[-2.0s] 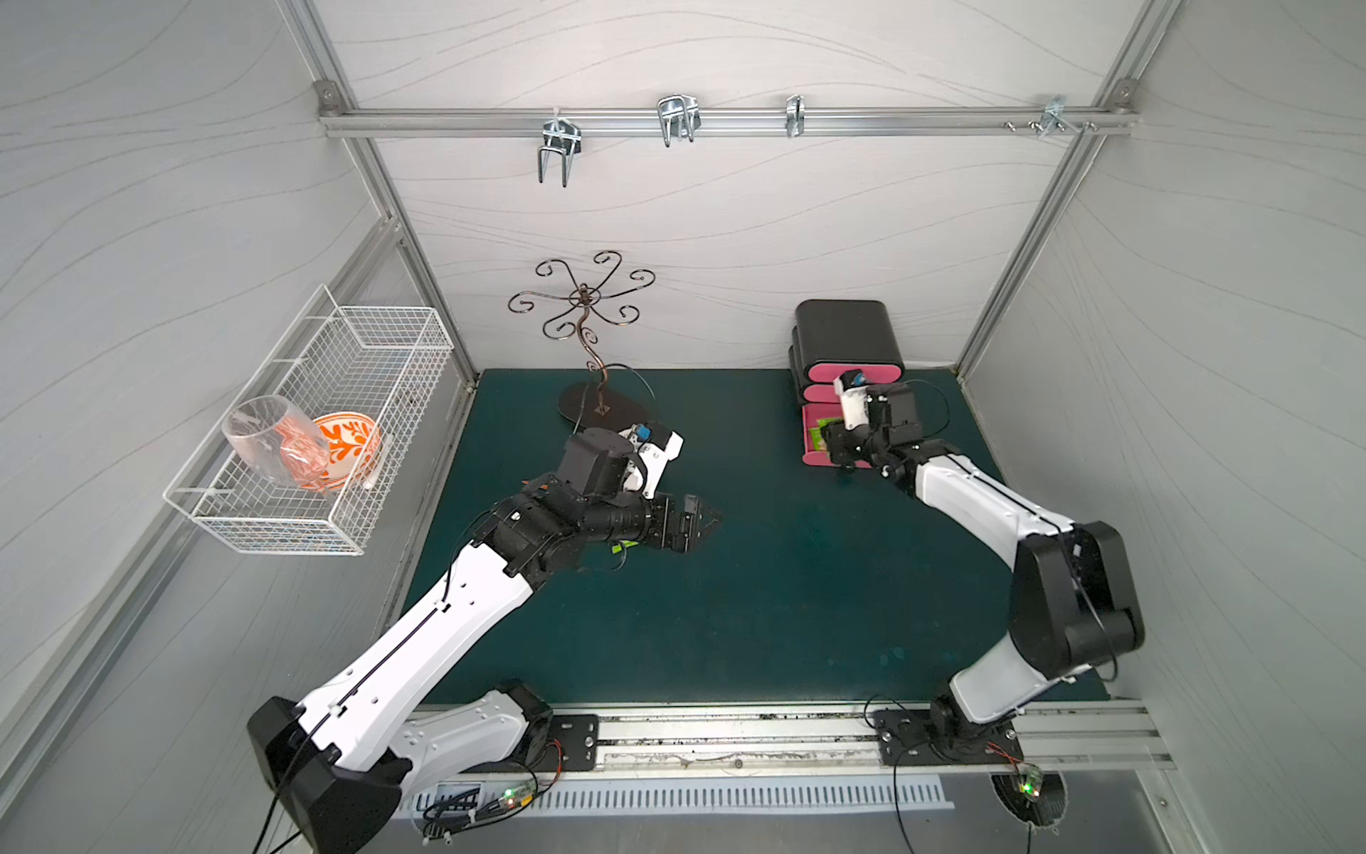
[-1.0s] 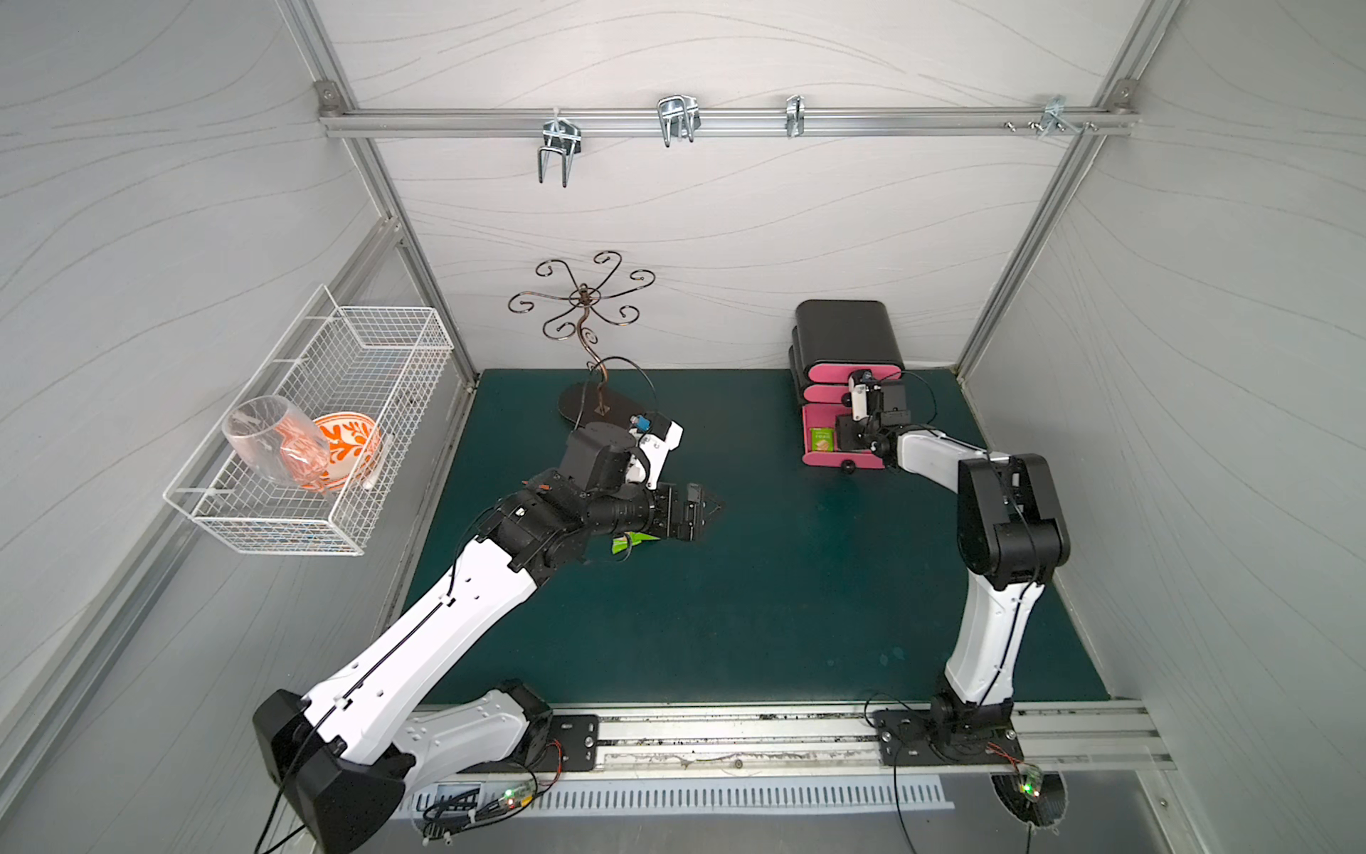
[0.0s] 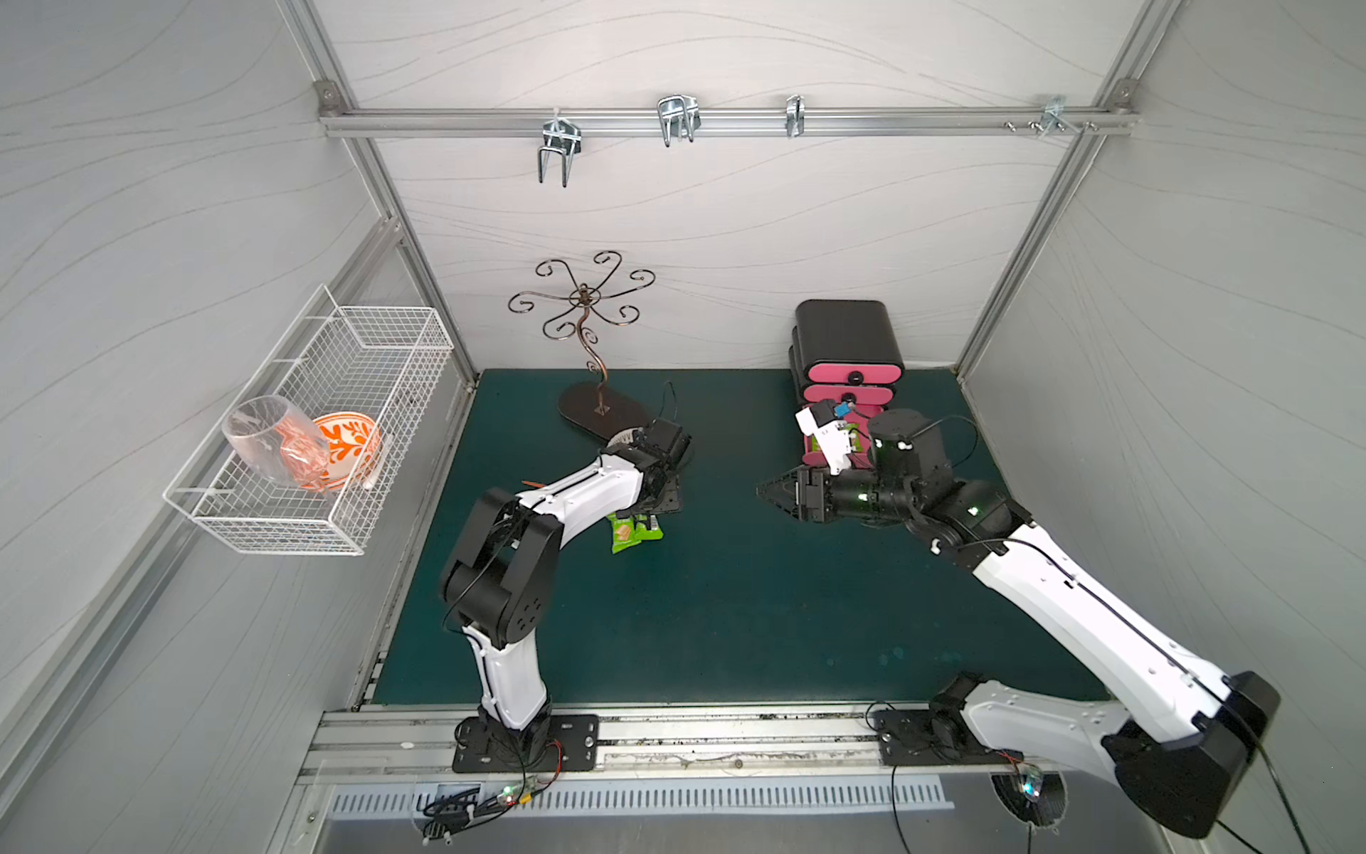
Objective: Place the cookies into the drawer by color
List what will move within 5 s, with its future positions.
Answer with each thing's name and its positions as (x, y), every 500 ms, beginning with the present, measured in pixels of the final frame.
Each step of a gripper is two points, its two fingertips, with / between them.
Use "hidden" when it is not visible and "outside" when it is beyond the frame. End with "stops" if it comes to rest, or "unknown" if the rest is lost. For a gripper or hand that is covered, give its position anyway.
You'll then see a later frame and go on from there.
green cookie packet: (645, 534) (647, 534) (671, 524) (748, 474) (820, 438) (833, 439) stops
left gripper: (645, 527)/(664, 521) (647, 534)/(664, 525) (669, 524)/(686, 516) (744, 474)/(758, 463) (814, 437)/(827, 422) (830, 437)/(843, 422) (821, 426)/(831, 409) (724, 418)/(723, 395) (581, 553)/(578, 529) (558, 620)/(553, 596) (572, 622)/(576, 599)
right gripper: (756, 487)/(760, 500) (775, 489)/(779, 504) (795, 492)/(799, 507) (833, 492)/(839, 512) (873, 501)/(879, 524) (887, 509)/(892, 531) (876, 505)/(880, 526) (794, 498)/(798, 517) (654, 517)/(660, 538) (607, 519)/(620, 543) (611, 520)/(624, 538)

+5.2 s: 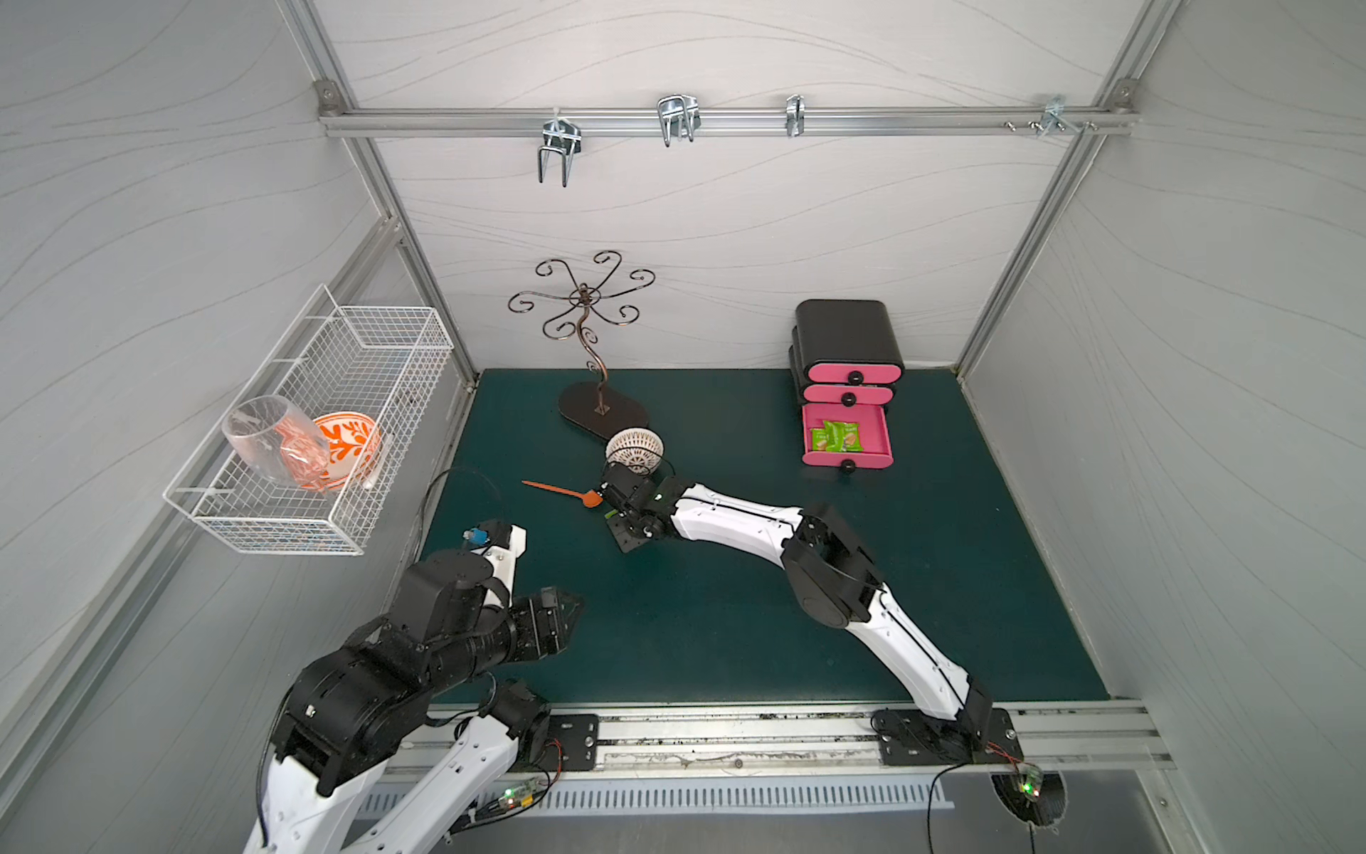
green cookie packet: (623, 527) (730, 463) hidden hidden hidden (867, 438) (867, 438) (865, 437) (864, 435) stops
left gripper: (578, 623)/(585, 600) (637, 568)/(644, 550) (669, 537)/(675, 521) (687, 522)/(691, 507) (694, 515)/(699, 500) (696, 511)/(700, 496) (700, 499)/(705, 484) stops
right gripper: (613, 521)/(625, 536) (726, 462)/(734, 475) (796, 439)/(800, 452) (839, 432)/(840, 446) (860, 428)/(860, 443) (867, 425)/(867, 442) (859, 451)/(864, 462) (841, 463)/(846, 472) (839, 460)/(843, 469) (840, 456)/(844, 465) (840, 447)/(845, 458)

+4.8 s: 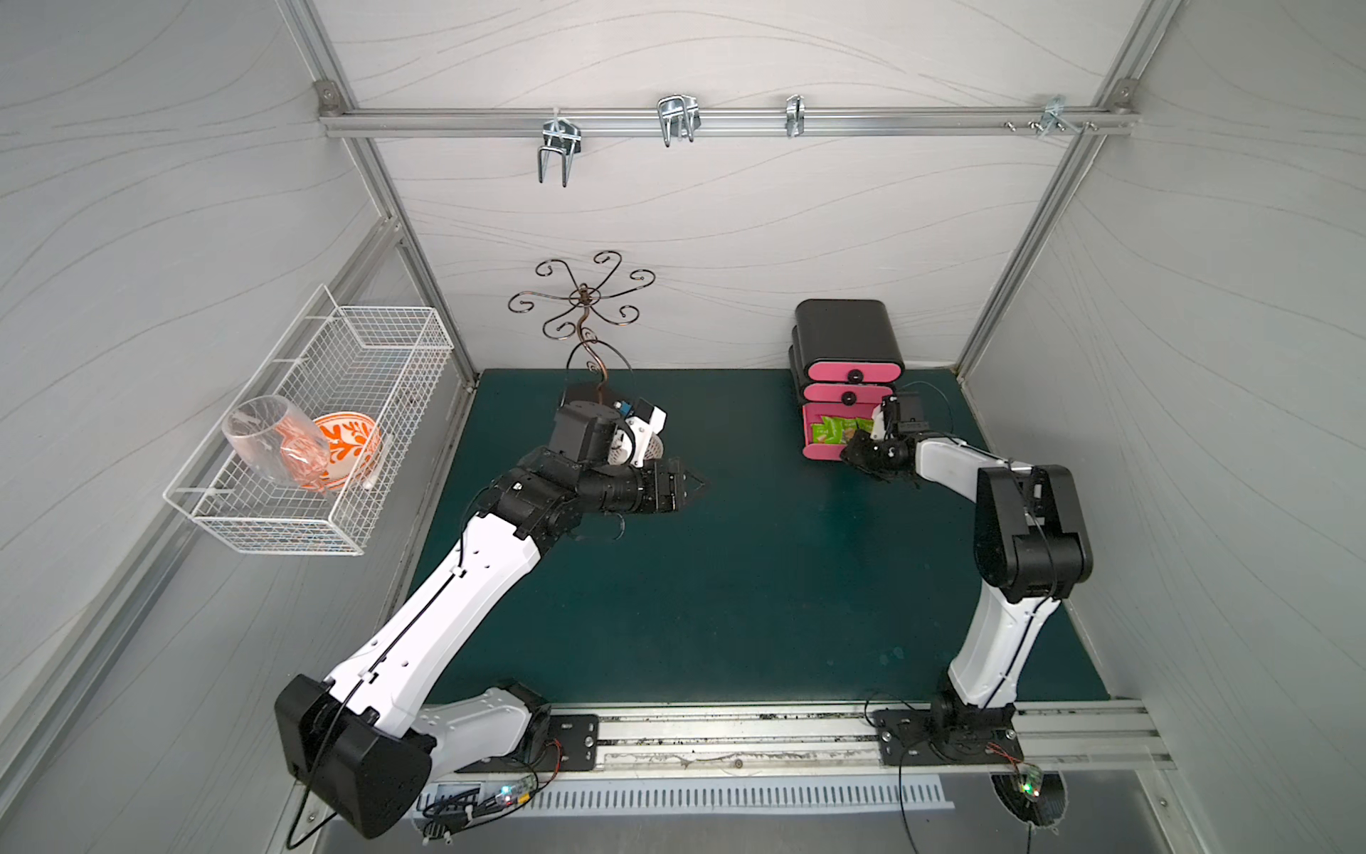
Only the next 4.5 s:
left gripper: (700, 495)/(704, 480) (700, 494)/(704, 479) (700, 493)/(704, 478) (700, 493)/(704, 478) (699, 495)/(703, 480) (698, 495)/(702, 480) (695, 490)/(699, 474) (627, 494)/(628, 475) (603, 505)/(602, 488) (593, 517)/(591, 502)
right gripper: (841, 450)/(845, 461) (839, 442)/(843, 452) (840, 426)/(845, 437) (863, 424)/(867, 435) (862, 422)/(866, 433) (850, 417)/(854, 428) (851, 425)/(855, 436) (869, 437)/(873, 451) (868, 461)/(871, 477) (861, 487)/(863, 504)

